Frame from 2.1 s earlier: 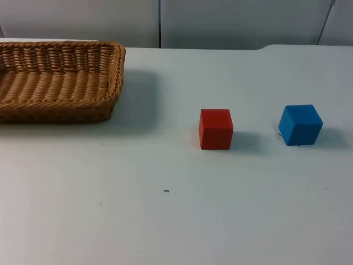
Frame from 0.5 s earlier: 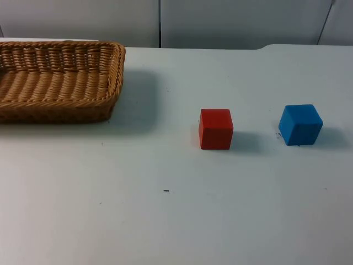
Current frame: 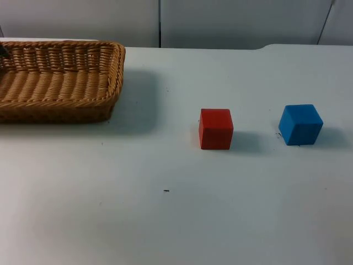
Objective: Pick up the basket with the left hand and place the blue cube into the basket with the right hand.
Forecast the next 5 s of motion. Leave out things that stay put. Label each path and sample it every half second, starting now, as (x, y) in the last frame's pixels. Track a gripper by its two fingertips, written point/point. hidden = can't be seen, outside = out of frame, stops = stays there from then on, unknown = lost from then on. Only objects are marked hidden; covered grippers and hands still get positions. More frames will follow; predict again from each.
brown wicker basket: (54, 82) (54, 82) (54, 82) (61, 84) (60, 52) (58, 66) (65, 122) (76, 136) (82, 137) (83, 140) (84, 139)
robot's left gripper: outside/(3, 61) (15, 114)/(47, 73) (22, 132)/(45, 89) (30, 117)/(32, 110) (22, 82)/(23, 77) outside outside (5, 120)/(12, 117) (10, 131)/(17, 128) stops
robot's right gripper: outside outside outside outside outside outside outside outside (333, 58)/outside (308, 106)/outside (288, 127)/(332, 129)

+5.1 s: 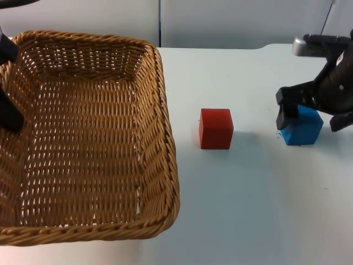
brown wicker basket: (84, 139) (84, 139) (85, 141) (89, 145) (95, 142) (95, 140) (93, 137) (94, 138) (95, 135) (97, 138) (99, 143)
blue cube: (301, 125) (313, 111) (326, 44) (261, 9) (149, 57) (109, 115) (103, 124) (102, 125) (104, 123) (106, 127) (109, 132)
robot's left gripper: (12, 131)/(19, 128) (12, 131)/(19, 128) (12, 131)/(19, 128) (19, 141)/(25, 138) (29, 137)/(35, 133) (30, 136)/(35, 132) (29, 133)/(35, 130) (29, 134)/(35, 130) (35, 128)/(41, 125) (46, 130)/(51, 127) (52, 140)/(57, 137)
robot's right gripper: (287, 132)/(329, 135) (295, 134)/(320, 136) (331, 43)/outside outside (124, 68)/(156, 58) (87, 122)/(116, 109) (83, 136)/(111, 122) (79, 122)/(124, 99) (107, 53)/(153, 30) outside outside

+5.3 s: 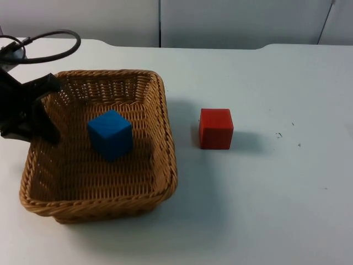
robot's left gripper: (53, 144)/(58, 142) (53, 143)/(58, 141) (38, 147)/(66, 136) (4, 88)/(36, 73) outside outside outside outside outside outside outside

